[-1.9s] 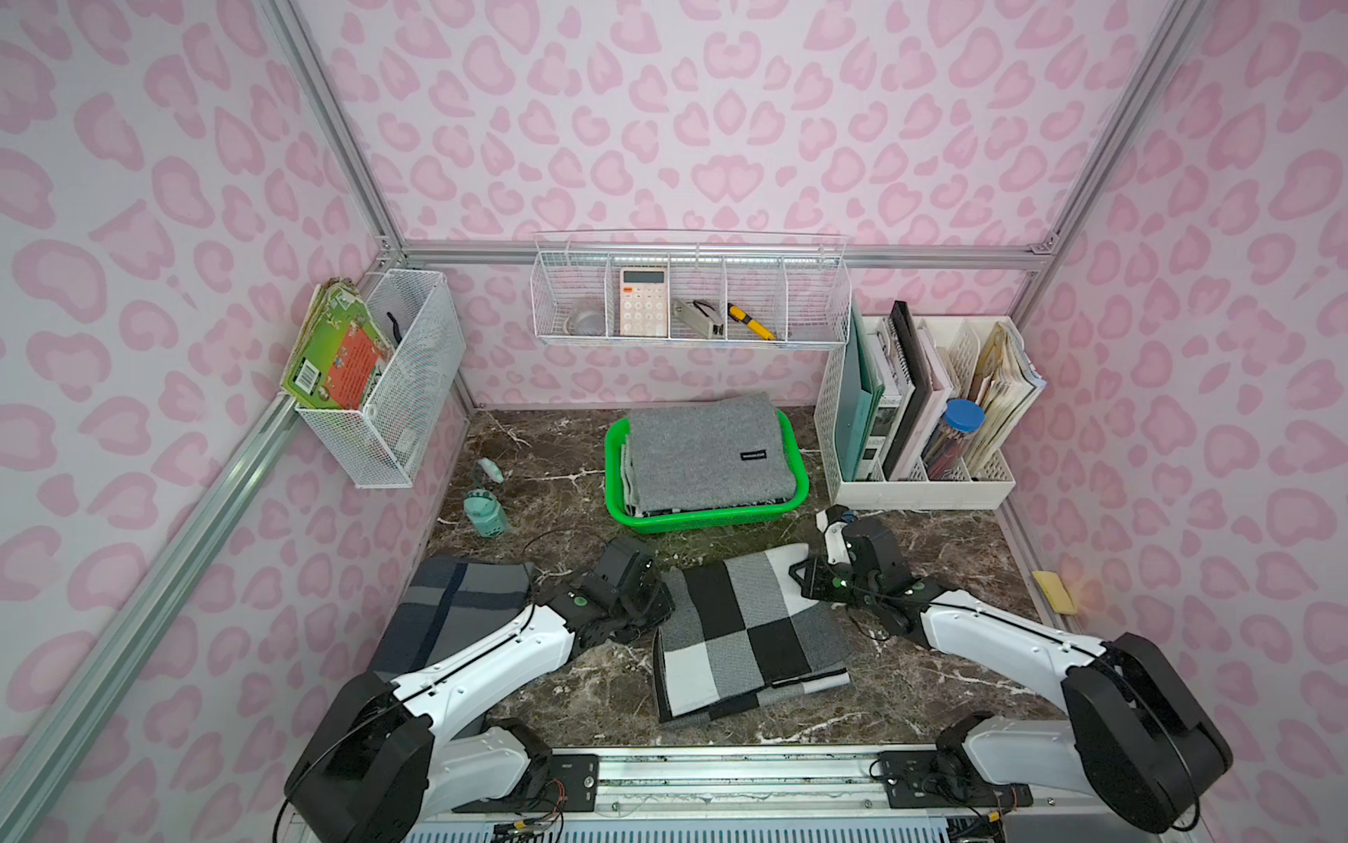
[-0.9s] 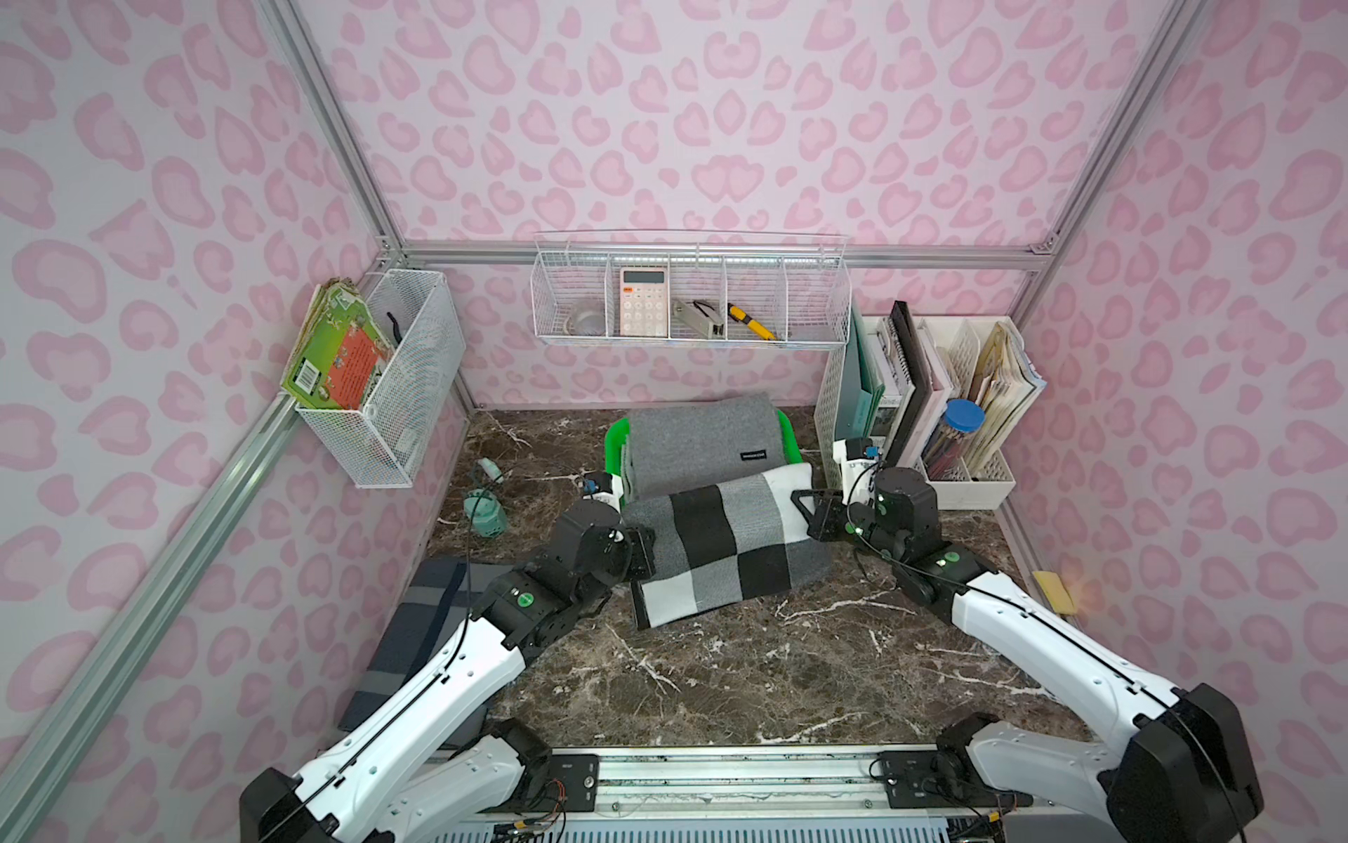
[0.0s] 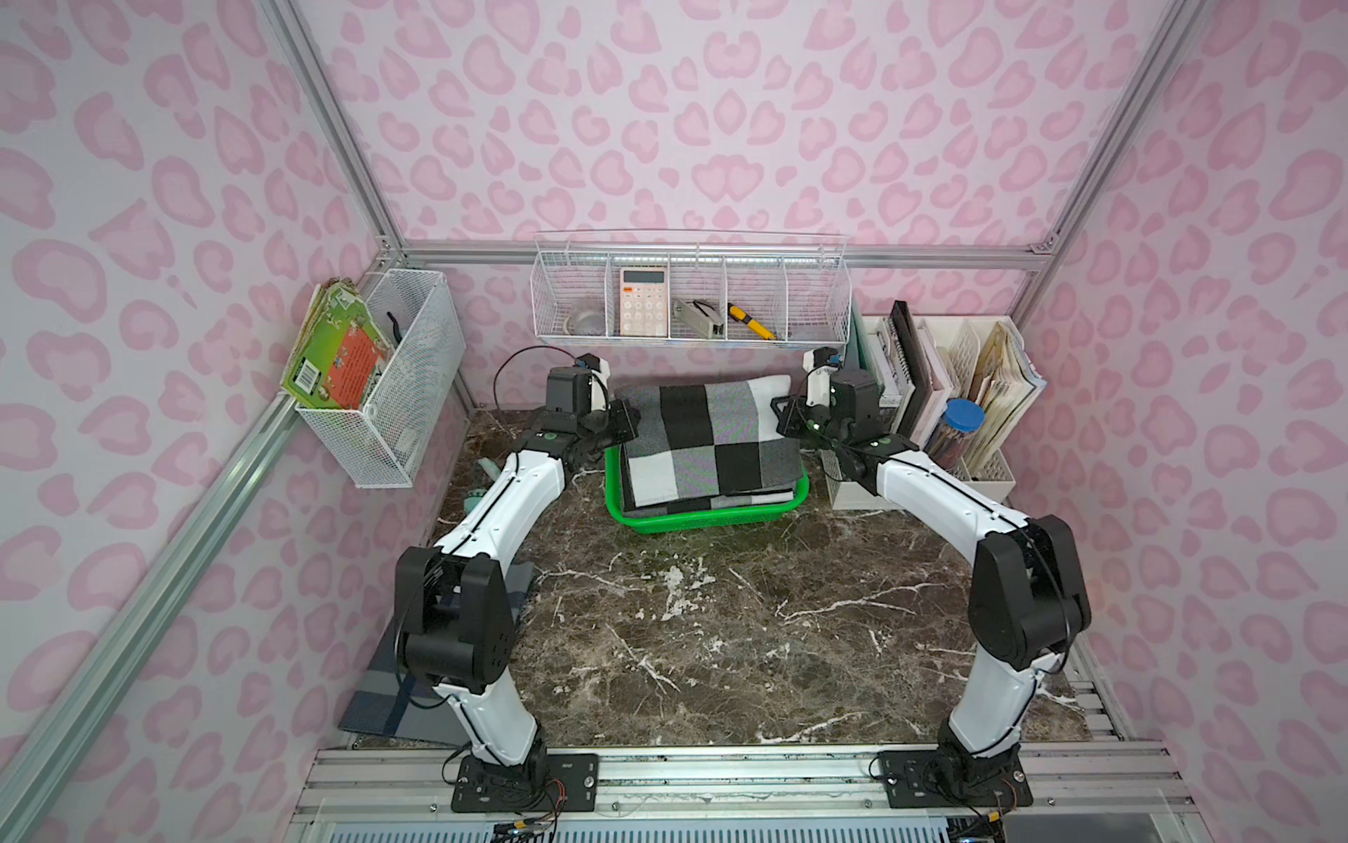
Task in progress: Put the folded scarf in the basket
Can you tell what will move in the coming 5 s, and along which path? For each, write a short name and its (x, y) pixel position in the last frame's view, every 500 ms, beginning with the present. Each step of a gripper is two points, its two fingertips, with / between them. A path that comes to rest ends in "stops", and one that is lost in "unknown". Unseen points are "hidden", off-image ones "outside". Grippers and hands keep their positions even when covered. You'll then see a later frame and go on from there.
grey scarf with navy stripes: (436, 649) (436, 649) (436, 649) (436, 649) (436, 649) (436, 649) (438, 648) (442, 645) (449, 643) (503, 634) (526, 634)
left gripper: (636, 417)/(636, 428) (631, 396)/(643, 411) (631, 396)/(649, 413) (619, 453)/(635, 476) (577, 535)/(591, 571) (543, 558)/(548, 595) (530, 563)/(532, 592) (537, 572)/(534, 593) (546, 577)/(541, 596) (590, 596)/(583, 613) (605, 603)/(598, 620)
right gripper: (773, 405)/(777, 415) (769, 397)/(773, 414) (767, 410)/(774, 433) (789, 459)/(800, 490) (834, 508)/(845, 548) (852, 532)/(862, 572) (852, 551)/(862, 591) (853, 558)/(864, 599) (853, 558)/(864, 601) (853, 563)/(863, 603) (805, 565)/(818, 599)

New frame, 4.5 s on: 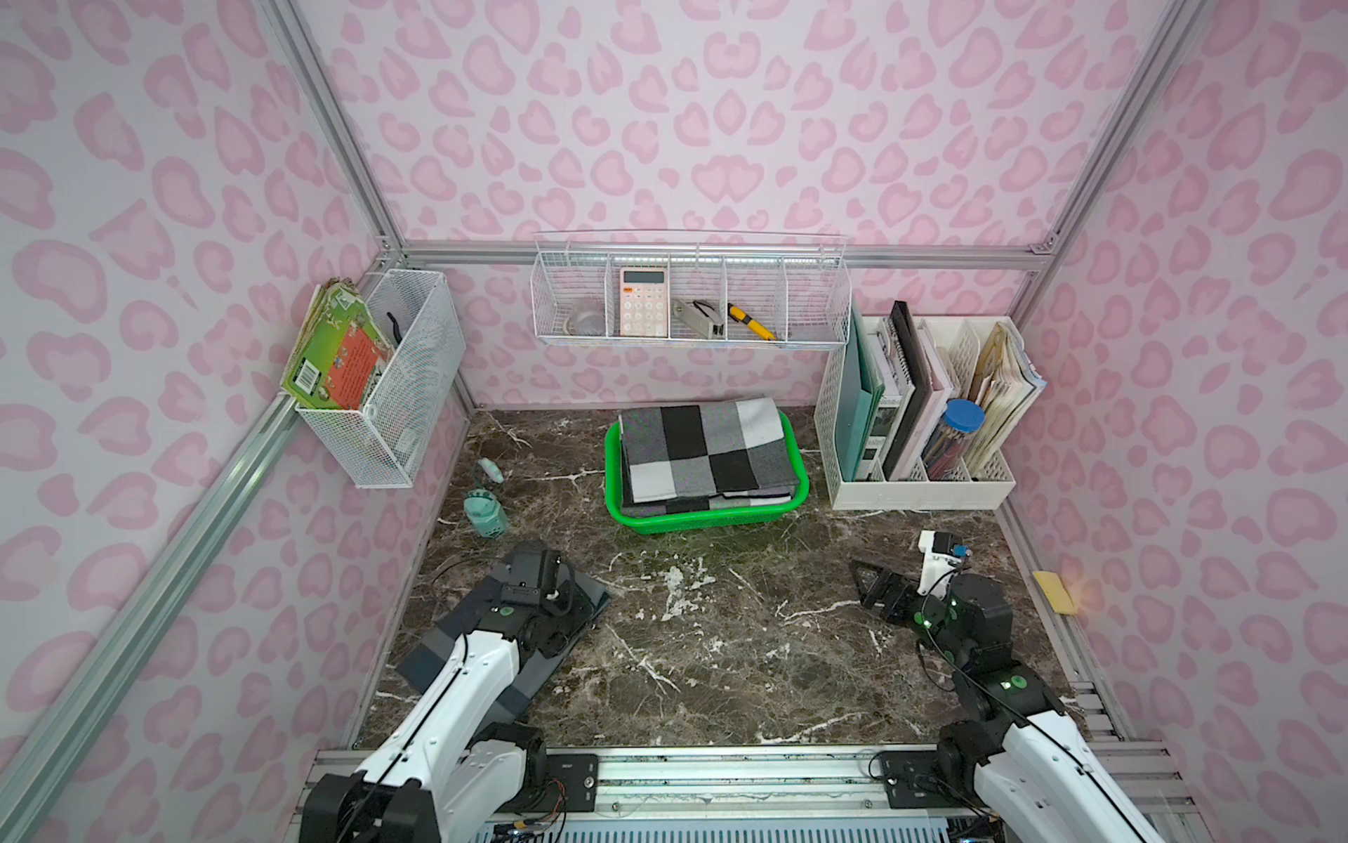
grey scarf with navy stripes: (503, 634) (526, 634) (533, 634) (534, 634) (535, 634) (670, 651) (707, 658) (710, 658) (715, 655) (725, 649) (725, 649)
left gripper: (590, 596)/(583, 613) (604, 603)/(598, 620) (599, 595)/(594, 617) (586, 600)/(581, 625) (577, 615)/(569, 641) (604, 594)/(596, 626) (617, 606)/(601, 636) (621, 631)/(601, 661) (636, 628)/(617, 658) (657, 605)/(633, 639) (649, 613)/(625, 646)
right gripper: (853, 563)/(864, 603) (805, 565)/(819, 599) (714, 569)/(726, 594) (655, 585)/(664, 603) (630, 607)/(636, 622) (760, 645)/(762, 660) (794, 620)/(802, 642) (773, 598)/(784, 620) (765, 604)/(771, 621) (795, 620)/(804, 642) (780, 596)/(792, 622)

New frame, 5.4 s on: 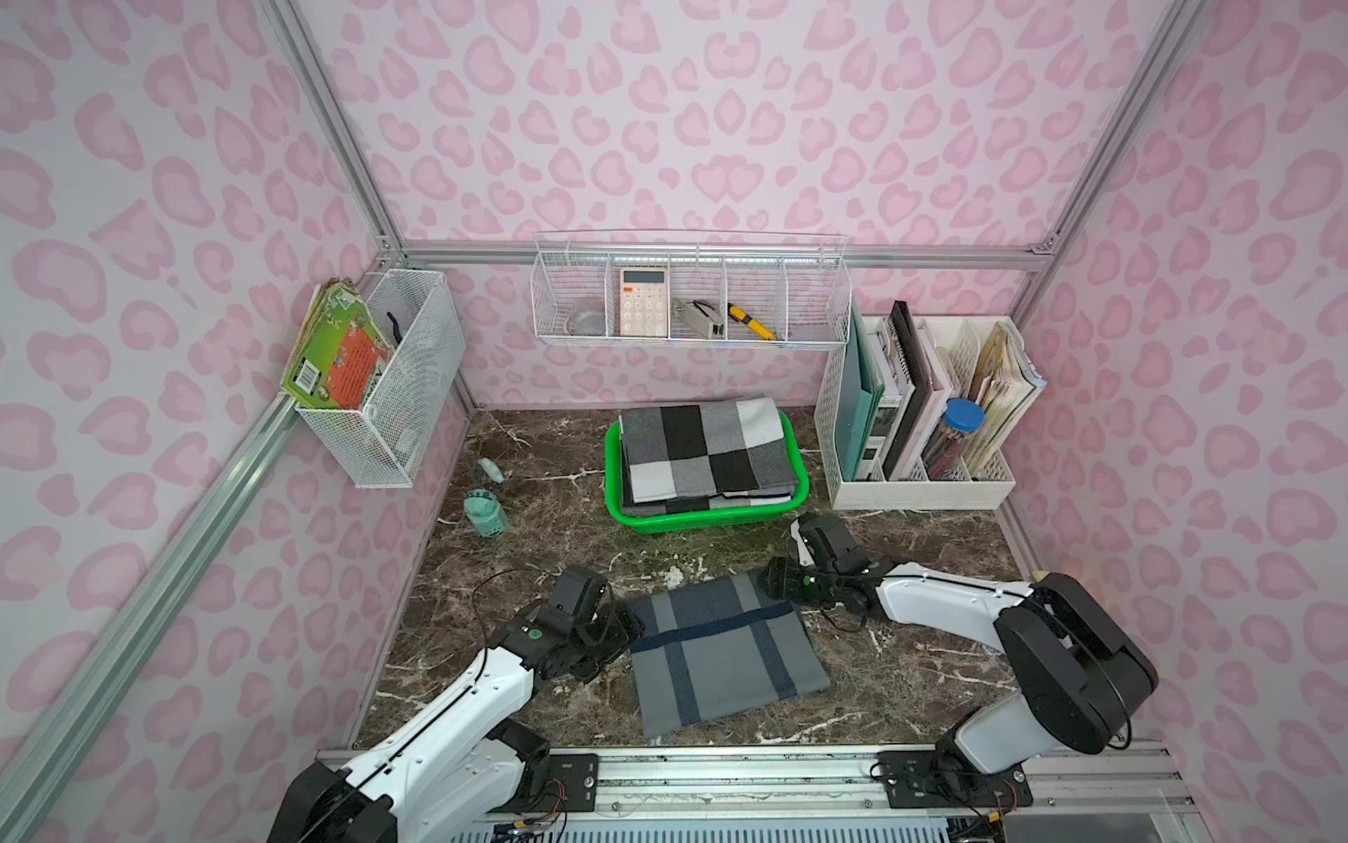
grey scarf with navy stripes: (725, 649) (723, 649) (717, 649) (713, 641) (708, 601) (710, 510) (706, 451) (704, 443) (706, 455) stops
left gripper: (640, 624)/(617, 655) (641, 626)/(622, 652) (642, 623)/(633, 638) (639, 609)/(635, 622) (630, 590)/(628, 603) (636, 497)/(634, 510) (626, 428)/(626, 438) (628, 409)/(628, 419) (638, 396)/(663, 414) (652, 451)/(673, 477) (590, 531)/(602, 566)
right gripper: (760, 573)/(773, 596) (755, 575)/(767, 596) (747, 586)/(755, 599) (765, 593)/(769, 606) (775, 575)/(779, 588) (784, 489)/(788, 502) (779, 419)/(781, 432) (773, 405)/(775, 417) (782, 394)/(790, 427) (841, 449)/(843, 491) (925, 520)/(908, 568)

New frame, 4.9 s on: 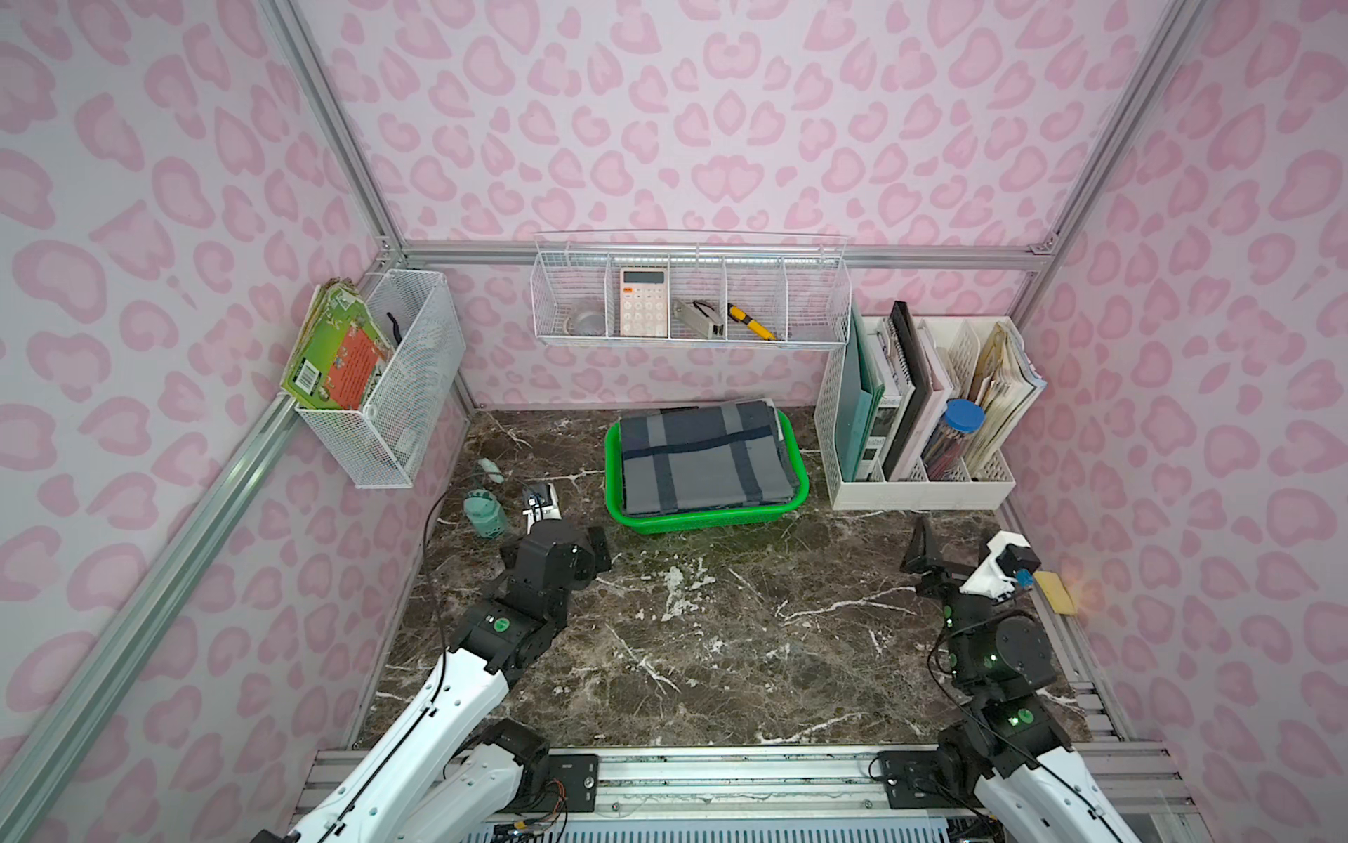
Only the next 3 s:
left gripper: (596, 529)/(609, 565) (565, 537)/(577, 571) (557, 538)/(570, 574) (560, 535)/(573, 570) (564, 525)/(576, 559) stops

